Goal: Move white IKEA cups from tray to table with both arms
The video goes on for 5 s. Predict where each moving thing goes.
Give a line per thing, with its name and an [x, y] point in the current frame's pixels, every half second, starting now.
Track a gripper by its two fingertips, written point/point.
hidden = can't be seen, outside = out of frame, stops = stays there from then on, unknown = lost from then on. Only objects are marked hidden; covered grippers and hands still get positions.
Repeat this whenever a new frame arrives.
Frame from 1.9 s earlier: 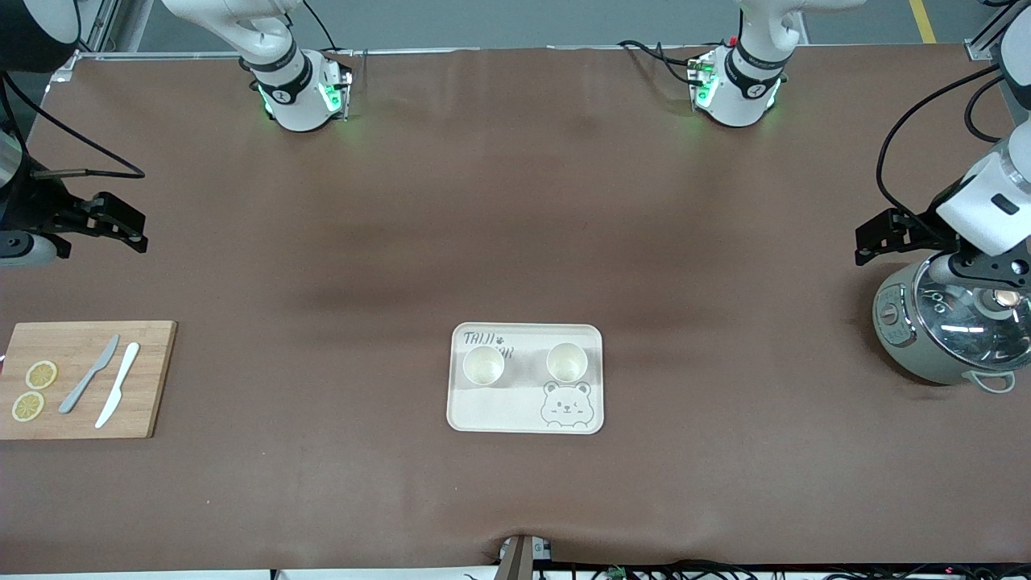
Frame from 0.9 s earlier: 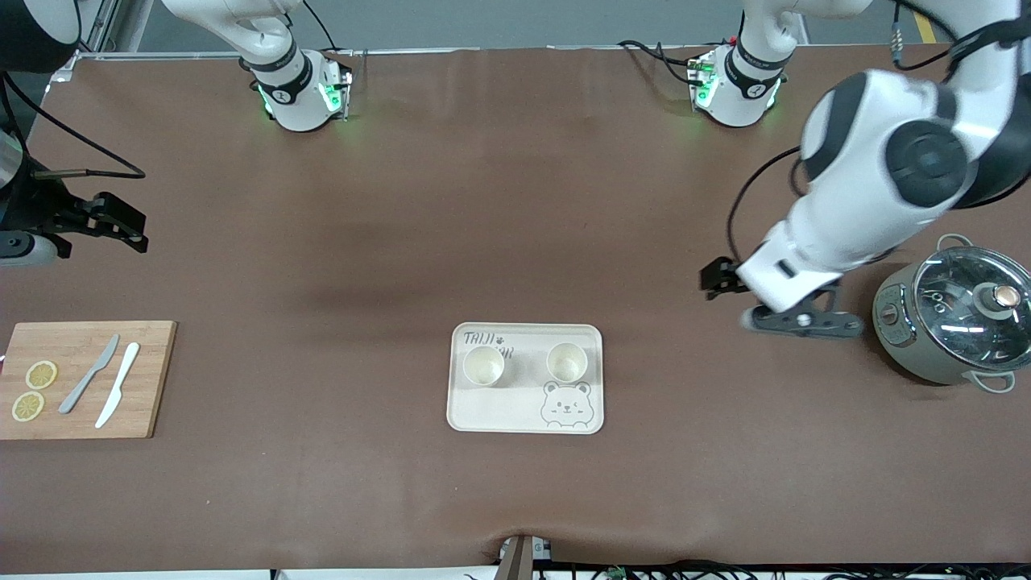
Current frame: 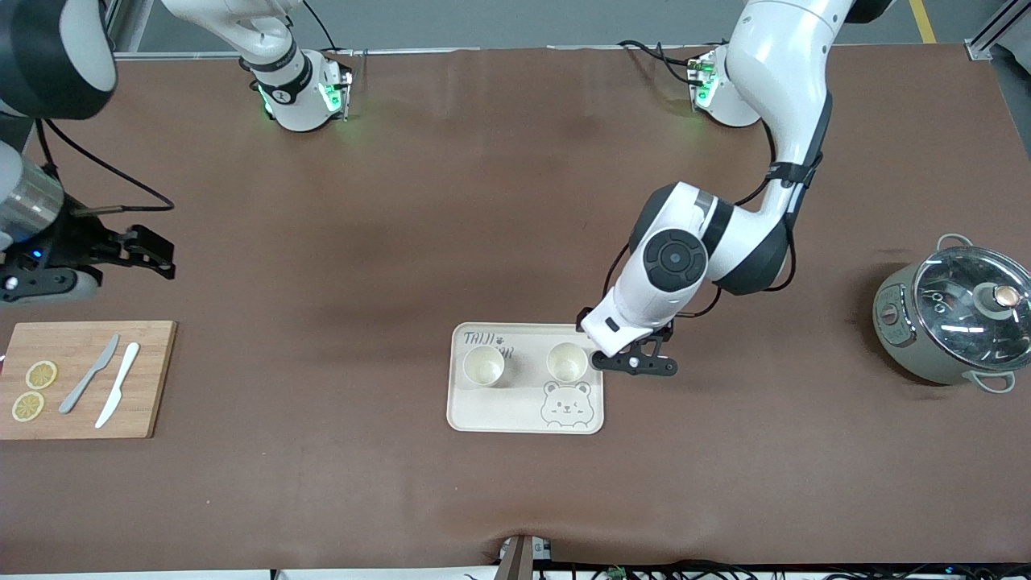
white cup: [567, 362] [567, 362] [567, 362] [567, 362] [567, 363] [566, 370] [566, 374] [571, 369] [598, 347] [662, 322] [721, 300]
robot's left gripper: [591, 333]/[640, 338] [572, 349]/[620, 355] [560, 360]/[606, 367] [563, 367]/[608, 374] [562, 374]/[607, 380] [568, 380]/[598, 380] [579, 381]/[582, 381] [583, 375]/[587, 375] [610, 348]/[614, 348] [678, 328]/[681, 328] [746, 301]/[749, 301]
robot's right gripper: [104, 279]/[170, 272] [166, 310]/[227, 308] [257, 334]/[311, 342] [315, 354]/[363, 363] [378, 360]/[425, 364] [404, 358]/[450, 362] [424, 358]/[468, 361] [438, 356]/[482, 359] stops

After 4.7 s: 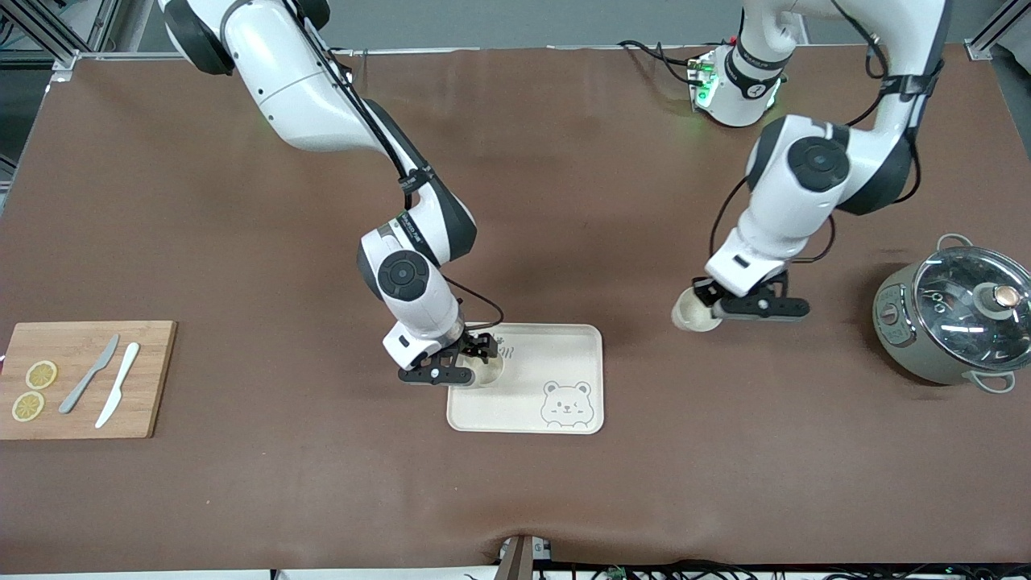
white cup: [483, 366] [483, 366] [482, 365] [481, 364] [471, 366] [451, 371] [390, 375] [335, 373] [287, 366] [261, 367] [259, 369]
white cup: [696, 311] [738, 292] [750, 288] [760, 285] stops
robot's left gripper: [712, 315]/[716, 315] [755, 297]/[757, 297] [776, 290]/[779, 291] [775, 290]/[778, 291] [767, 292]/[788, 296] [764, 289]/[809, 298] [785, 270]/[832, 279] [791, 267]/[841, 274] [791, 275]/[844, 278] [803, 250]/[862, 254] [828, 230]/[893, 236]
robot's right gripper: [442, 358]/[485, 359] [436, 361]/[480, 362] [436, 362]/[479, 363] [447, 366]/[471, 367] [459, 368]/[460, 368] [438, 375]/[440, 376] [374, 381]/[376, 381] [318, 381]/[320, 381] [269, 374]/[271, 373] [242, 378]/[244, 377] [243, 381]/[244, 380]

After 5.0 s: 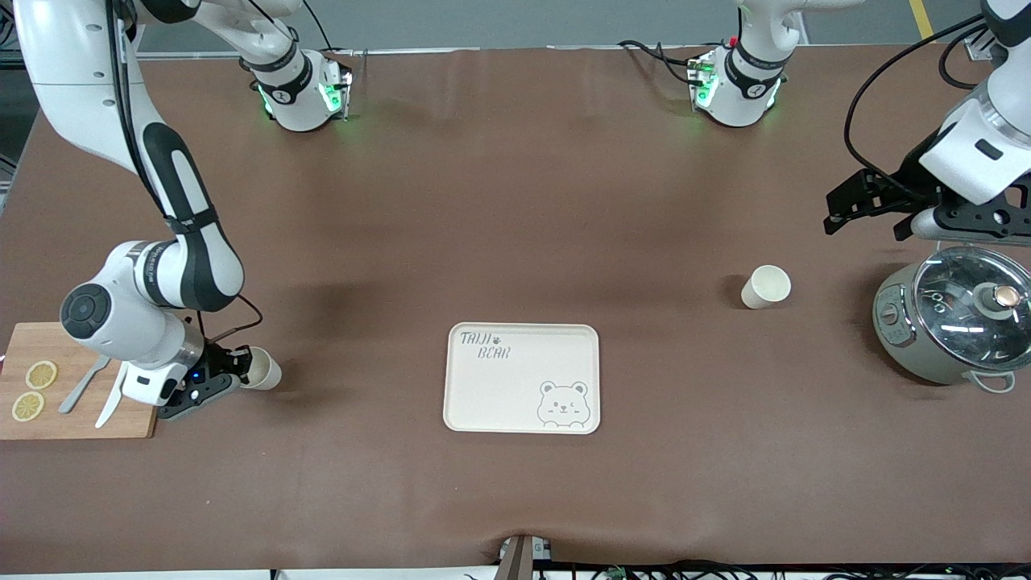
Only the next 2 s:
robot's right gripper: [243, 381]/[244, 380] [248, 384]/[250, 384] [240, 390]/[257, 381] [207, 400]/[250, 377] [154, 366]/[204, 347]

